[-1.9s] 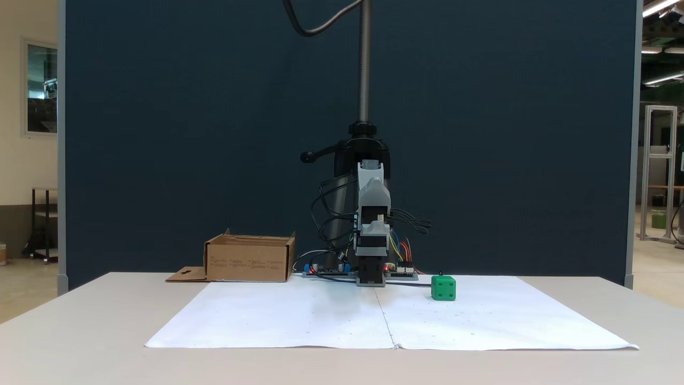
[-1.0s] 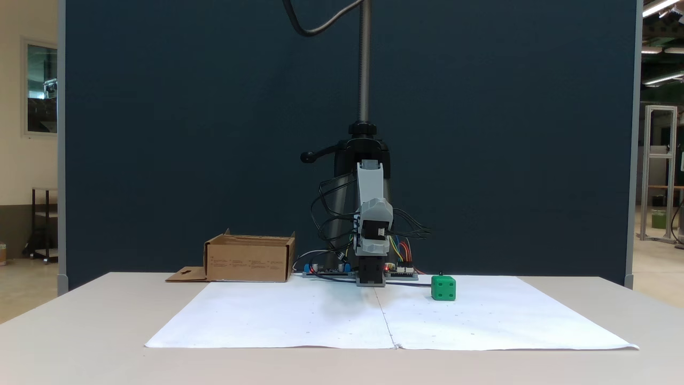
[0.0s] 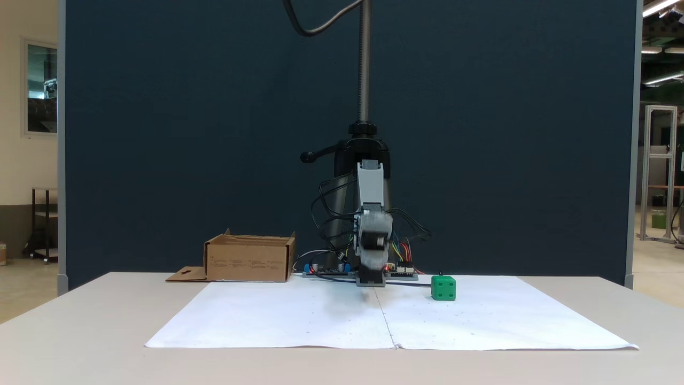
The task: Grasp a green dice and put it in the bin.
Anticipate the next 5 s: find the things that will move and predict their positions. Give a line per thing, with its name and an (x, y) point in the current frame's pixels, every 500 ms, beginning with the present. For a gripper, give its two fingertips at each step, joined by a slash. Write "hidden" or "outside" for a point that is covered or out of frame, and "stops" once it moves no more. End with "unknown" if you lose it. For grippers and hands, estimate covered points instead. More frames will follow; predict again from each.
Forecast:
gripper: (381, 216)/(380, 250) (383, 225)/(380, 253) (405, 239)/(400, 250) (410, 241)/(402, 240) (409, 255)/(403, 248) (412, 254)/(409, 248) (425, 257)/(420, 253) (440, 272)/(434, 266) (442, 280)/(436, 273) (434, 288)/(431, 280) (442, 293)/(438, 286)

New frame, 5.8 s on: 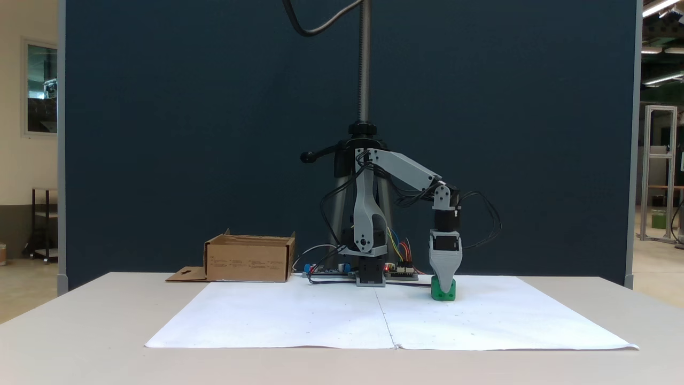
green dice: (444, 288) (444, 288) (444, 288) (417, 275) (349, 244) (282, 213) hidden hidden hidden hidden hidden
gripper: (446, 295)/(443, 289) (452, 294)/(449, 289) (446, 300)/(444, 295) (442, 302)/(441, 299) (413, 277)/(422, 277) (263, 213)/(276, 224) (233, 213)/(244, 223) (232, 227)/(253, 239) (215, 196)/(235, 214) (259, 188)/(280, 215) (367, 175)/(372, 210)

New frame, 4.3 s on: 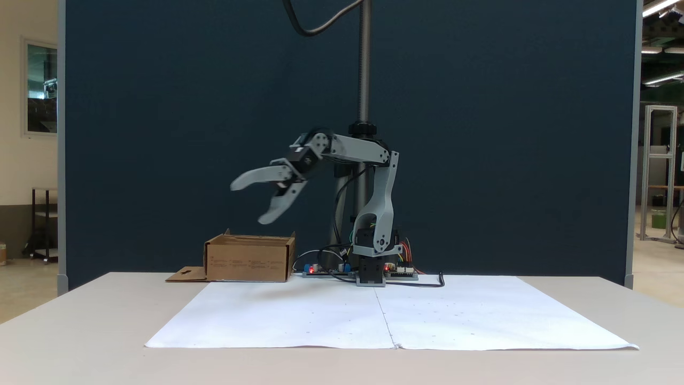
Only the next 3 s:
gripper: (225, 191)/(250, 214) (339, 177)/(348, 210) (368, 202)/(373, 235) (381, 239)/(383, 270) (380, 212)/(383, 246) (379, 178)/(382, 212) (379, 178)/(382, 212)

